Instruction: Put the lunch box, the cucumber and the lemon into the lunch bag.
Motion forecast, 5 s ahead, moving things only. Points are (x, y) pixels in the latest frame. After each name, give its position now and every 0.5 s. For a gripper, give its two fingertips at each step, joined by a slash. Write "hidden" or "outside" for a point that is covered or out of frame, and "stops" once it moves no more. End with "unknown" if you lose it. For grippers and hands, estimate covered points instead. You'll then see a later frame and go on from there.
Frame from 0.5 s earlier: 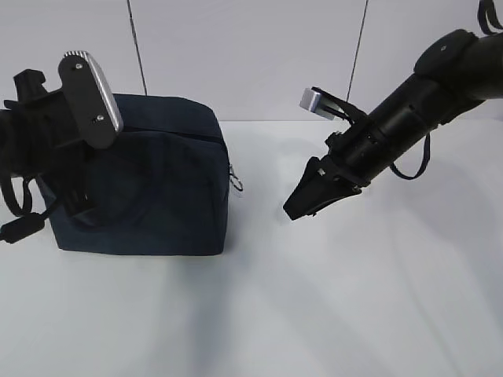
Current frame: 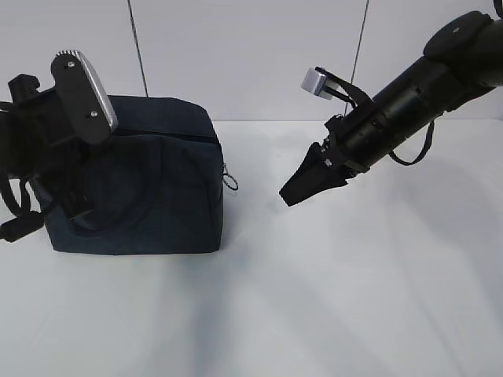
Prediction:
robot's left gripper: (112, 145)/(112, 145) (114, 115)/(125, 128) (99, 64)/(122, 77) (119, 90)/(136, 98) (117, 90)/(133, 104) (112, 87)/(129, 101) (102, 73)/(120, 88) (96, 63)/(113, 79) stops
robot's right gripper: (286, 200)/(296, 193) (278, 192)/(283, 179) (277, 175)/(280, 161) (272, 87)/(278, 72) (329, 110)/(335, 90) (420, 69)/(450, 53) outside outside outside stops

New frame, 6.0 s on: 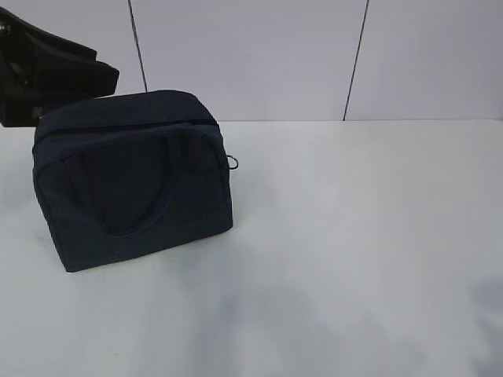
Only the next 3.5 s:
robot's left gripper: (96, 63)/(113, 79) (94, 66)/(112, 82) outside outside stops

